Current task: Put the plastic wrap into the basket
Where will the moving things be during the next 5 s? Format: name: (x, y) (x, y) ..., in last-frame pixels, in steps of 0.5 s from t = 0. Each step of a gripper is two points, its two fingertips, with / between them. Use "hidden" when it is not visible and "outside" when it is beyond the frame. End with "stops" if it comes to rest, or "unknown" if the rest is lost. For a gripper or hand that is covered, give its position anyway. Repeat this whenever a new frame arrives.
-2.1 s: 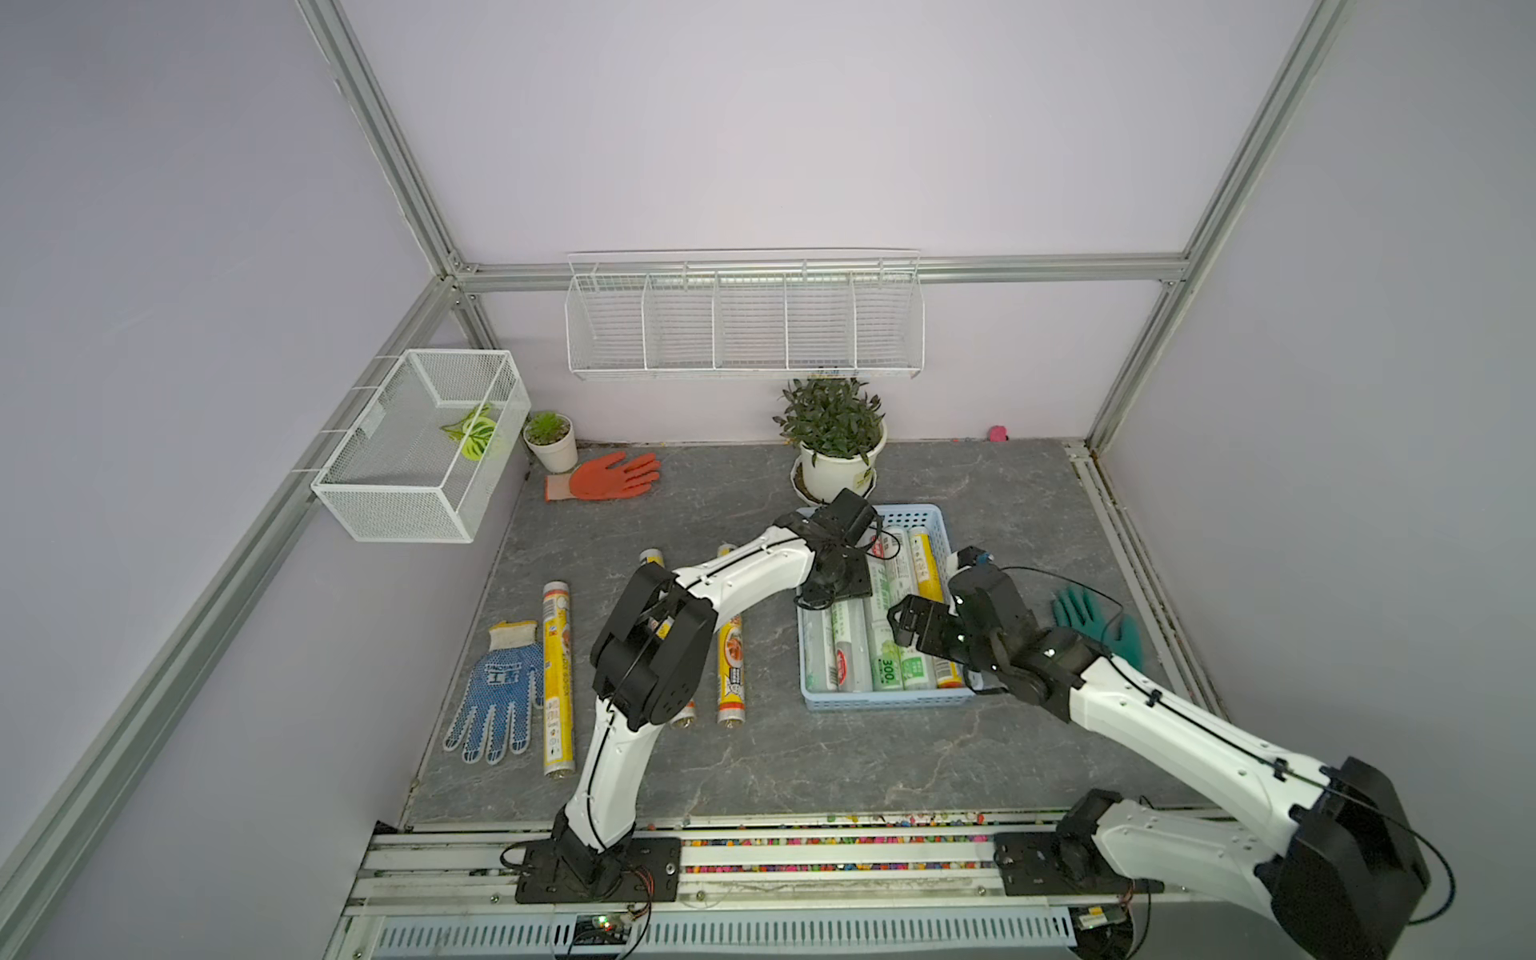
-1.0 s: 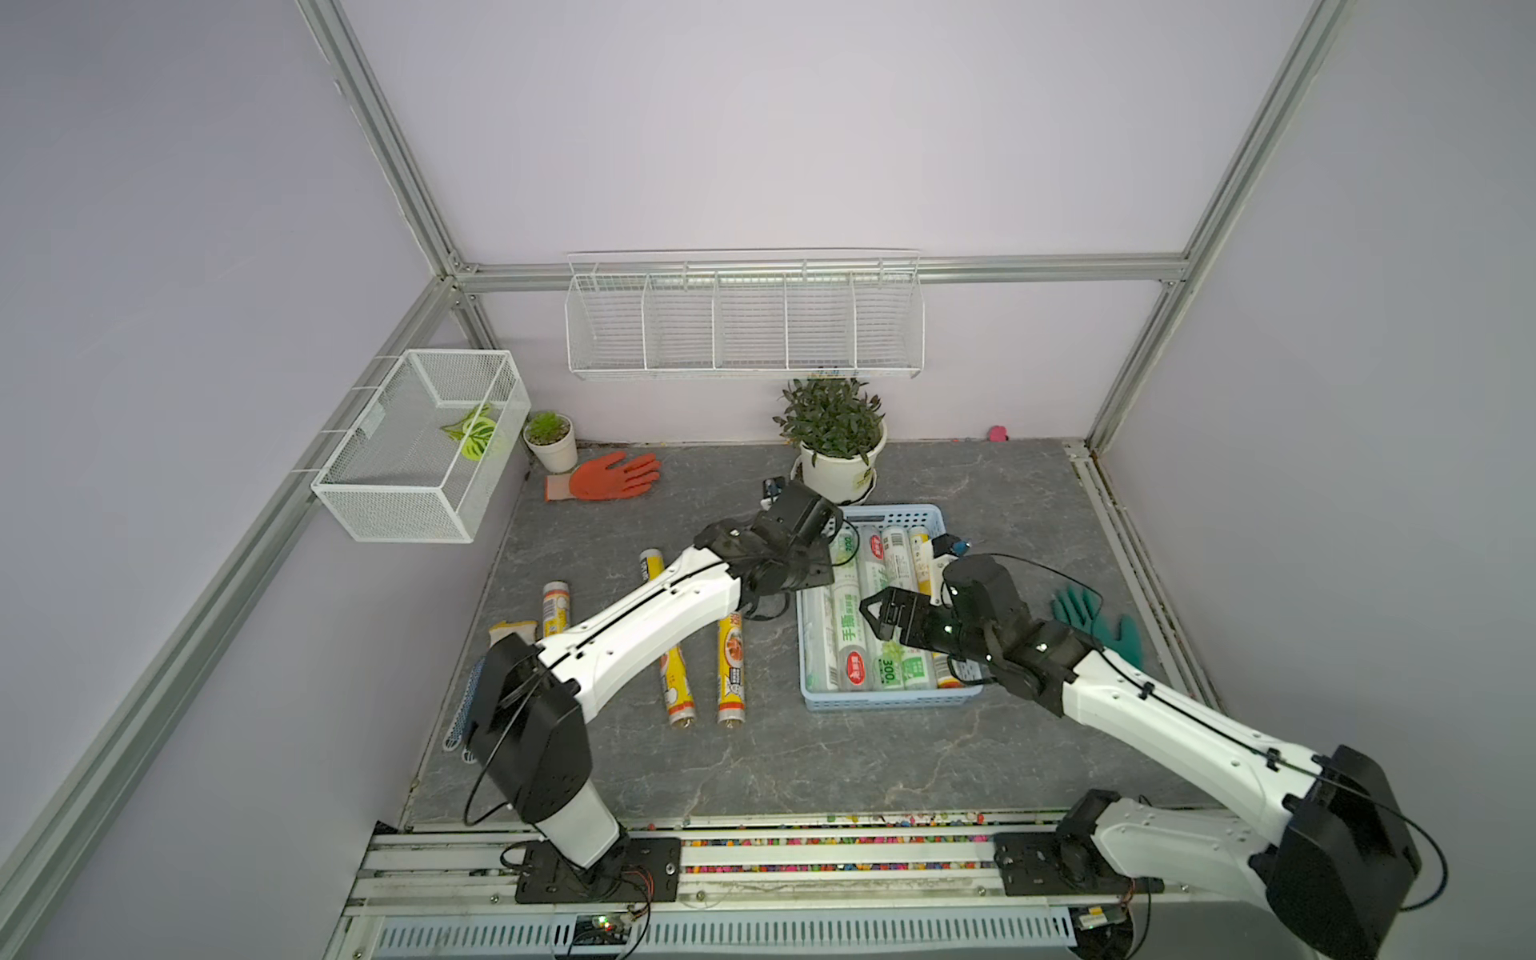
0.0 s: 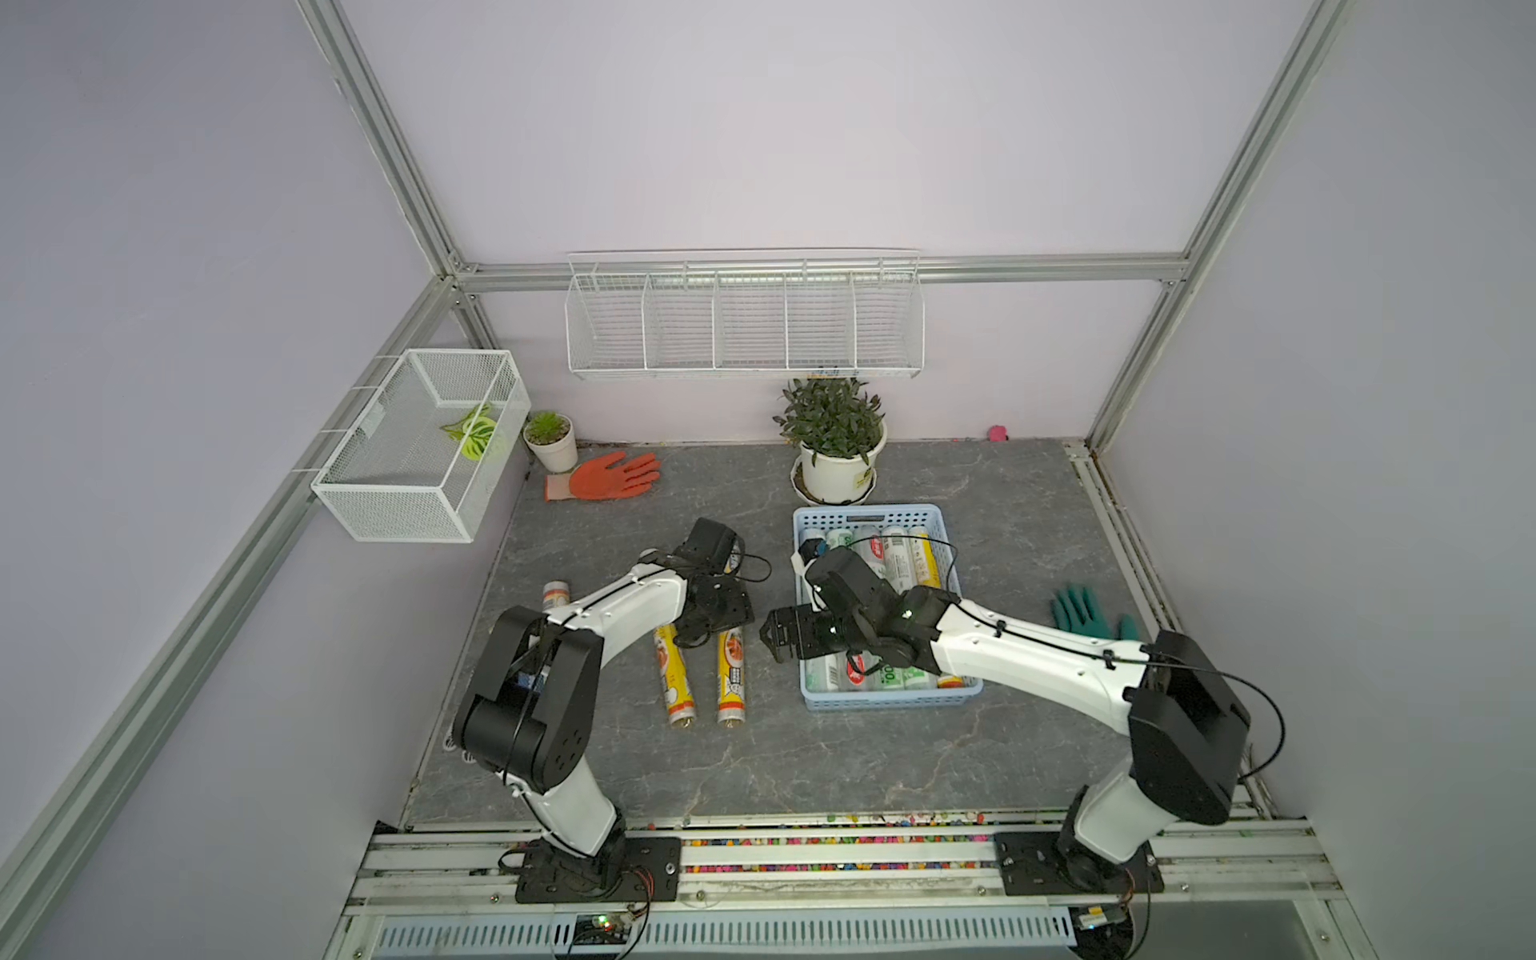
yellow plastic wrap roll with orange label: (730, 634) (728, 635) (733, 631) (764, 604) (835, 577) (883, 588) (894, 600) stops
robot's left gripper: (705, 630)/(746, 616) (713, 630)/(741, 622) (712, 625)/(735, 619) (736, 592)/(757, 584) (835, 559)/(854, 552) (880, 576)/(900, 568) (890, 590)/(910, 583) (890, 595)/(911, 589) (887, 594)/(915, 585) (864, 584)/(900, 575) (717, 574)/(755, 558)
robot's right gripper: (761, 635)/(815, 625) (761, 637)/(815, 627) (767, 636)/(821, 626) (798, 621)/(853, 614) (883, 590)/(935, 603) (940, 602)/(990, 625) (928, 617)/(978, 639) (922, 617)/(973, 637) (927, 618)/(978, 638) (922, 614)/(972, 634) (829, 595)/(878, 595)

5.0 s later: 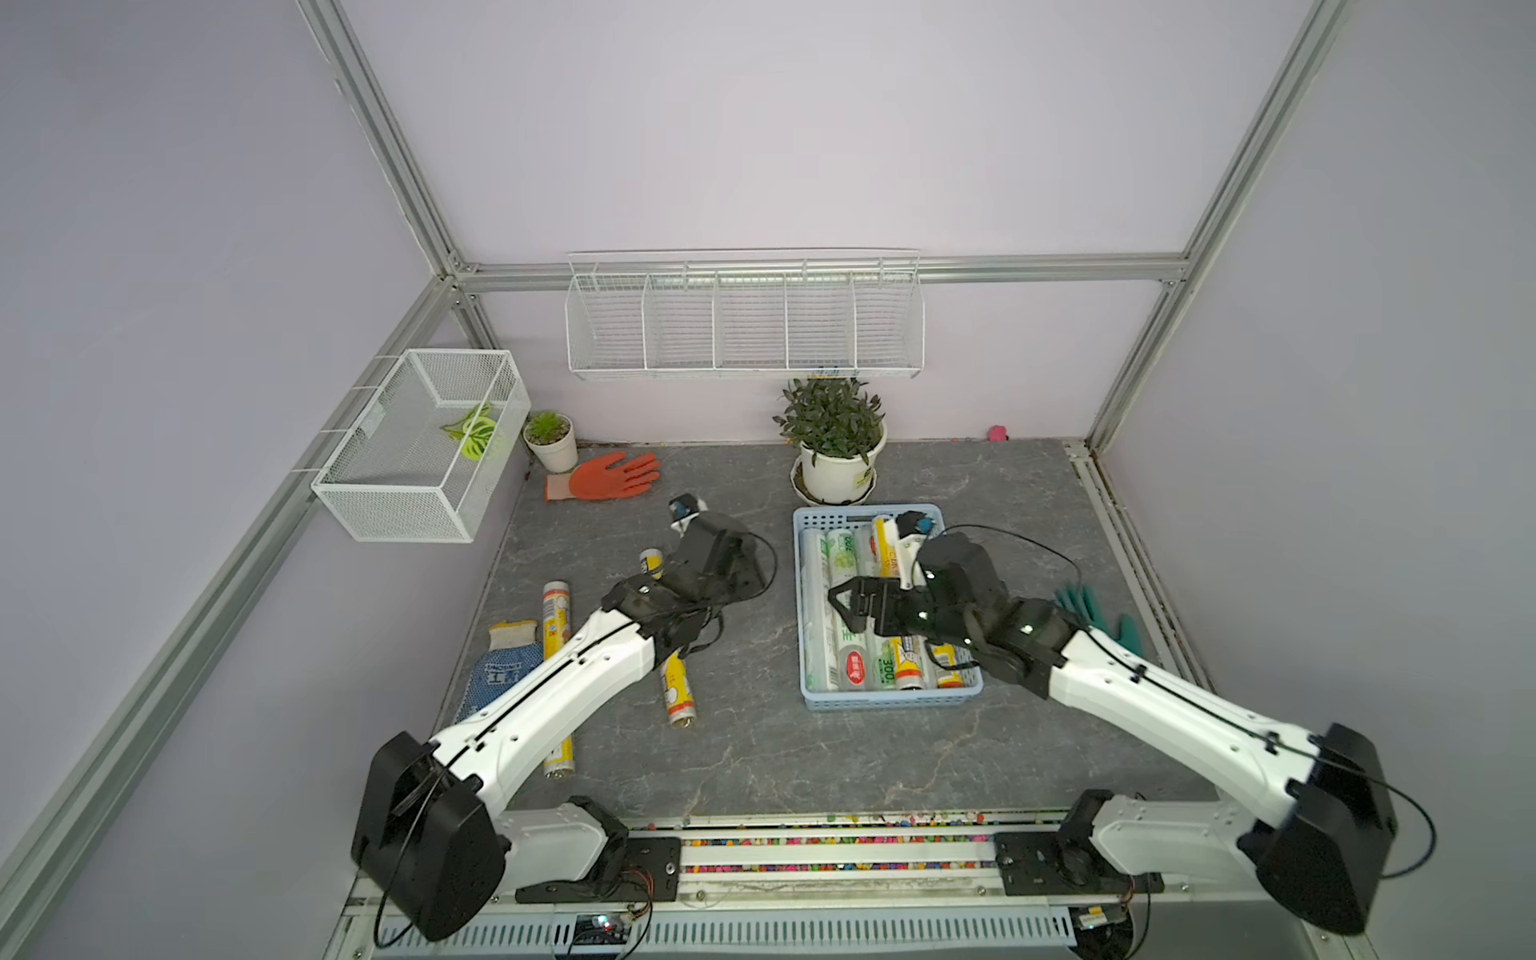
yellow plastic wrap roll: (667, 638) (667, 638) (667, 638) (665, 638) (675, 630) (725, 602) (809, 589) (849, 591) (857, 595) stops
robot's left gripper: (717, 574)/(755, 558) (618, 635)/(671, 600) (638, 639)/(681, 615) (648, 642)/(679, 627) (652, 639)/(675, 629) (694, 610)/(718, 600) (814, 583)/(838, 577) (843, 588)/(867, 581) (850, 596)/(873, 588) stops
robot's right gripper: (829, 595)/(879, 595) (725, 630)/(779, 610) (717, 646)/(770, 626) (717, 650)/(770, 631) (727, 659)/(779, 640) (778, 628)/(832, 619) (880, 599)/(935, 610) (896, 606)/(950, 621) (891, 614)/(945, 629) stops

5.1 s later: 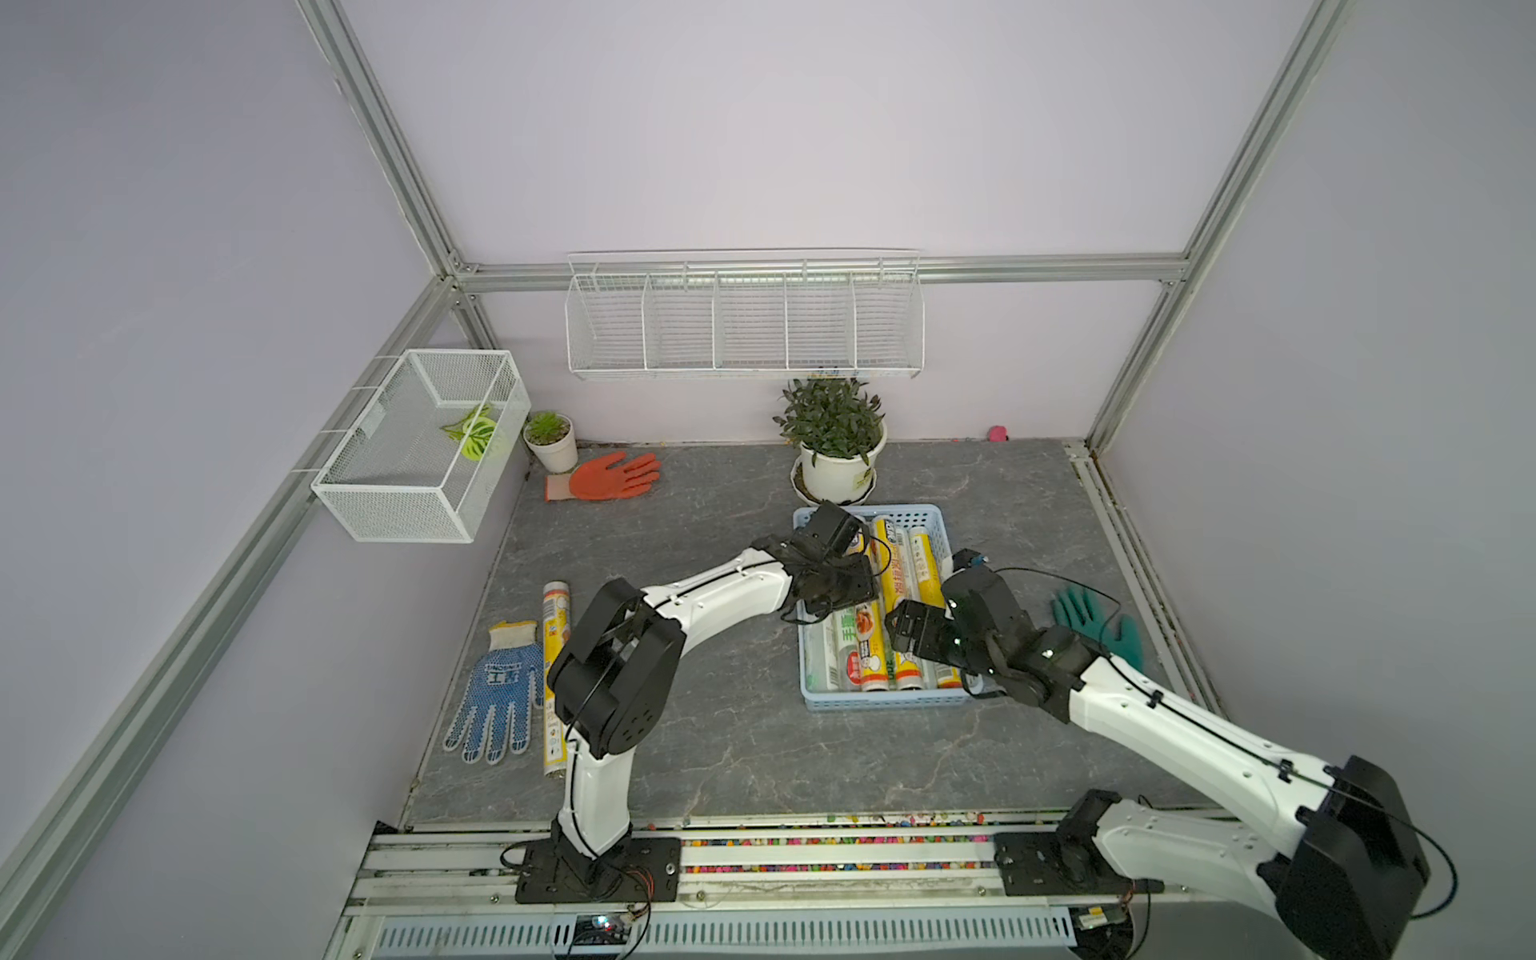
yellow plastic wrap roll: (557, 677) (557, 677) (557, 677) (557, 677) (557, 677) (559, 676) (579, 669) (607, 657) (619, 644) (646, 643) (702, 585)
robot's left gripper: (847, 600)/(879, 589) (788, 571)/(829, 557) (690, 592)/(734, 570) (595, 637)/(646, 593) (526, 695)/(565, 637) (545, 683)/(582, 635) (567, 678)/(600, 635) (599, 667)/(634, 634) (613, 654)/(634, 637) (635, 649)/(656, 633) (694, 586)/(714, 574)
robot's right gripper: (887, 619)/(940, 633) (868, 607)/(914, 617) (794, 625)/(843, 618) (725, 658)/(777, 629) (680, 683)/(732, 651) (674, 682)/(727, 653) (688, 683)/(740, 657) (696, 679)/(749, 659) (720, 667)/(773, 651) (735, 655)/(789, 640) (800, 624)/(858, 617)

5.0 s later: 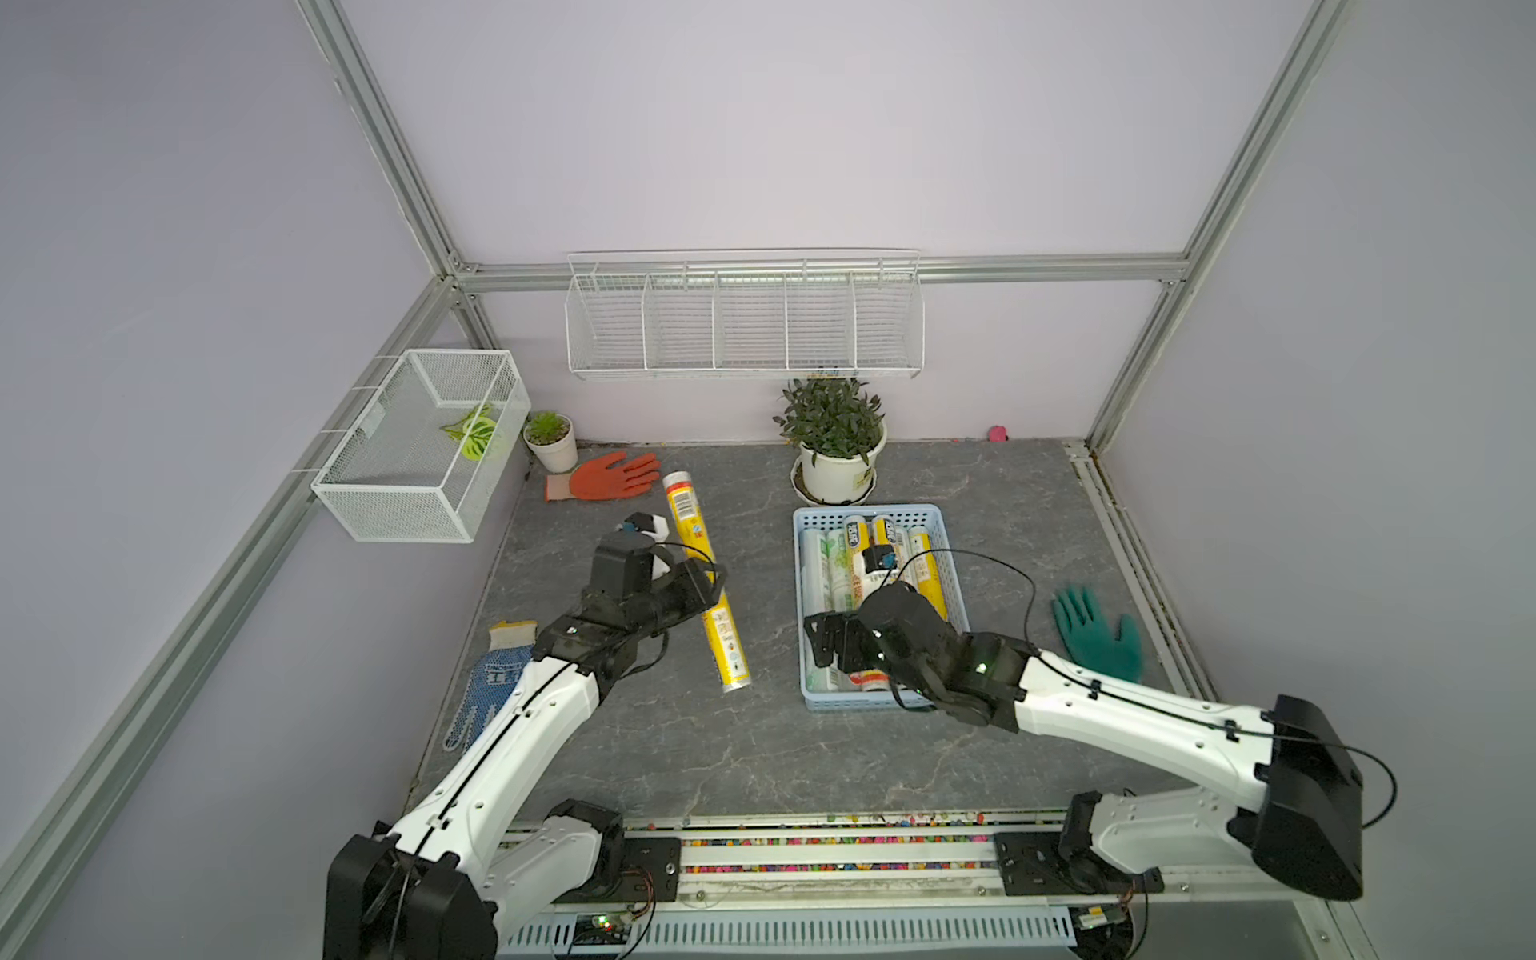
yellow plastic wrap roll: (706, 581) (828, 581) (847, 578) (845, 585) (834, 595) stops
robot's left gripper: (702, 584)/(722, 573) (822, 582)/(845, 579) (841, 579)/(864, 575) (837, 586)/(862, 583) (822, 595)/(847, 590) (818, 604)/(843, 600) (813, 602)/(849, 596) (776, 581)/(823, 570) (649, 591)/(712, 568) (545, 617)/(606, 580) (588, 581)/(650, 571)
robot's right gripper: (805, 622)/(863, 616) (875, 605)/(932, 611) (895, 605)/(951, 616) (889, 611)/(945, 621) (893, 612)/(949, 623) (888, 612)/(945, 624) (896, 614)/(954, 625) (997, 596)/(1065, 615) (1042, 606)/(1111, 626) (1025, 582)/(1088, 595) (998, 576)/(1059, 582)

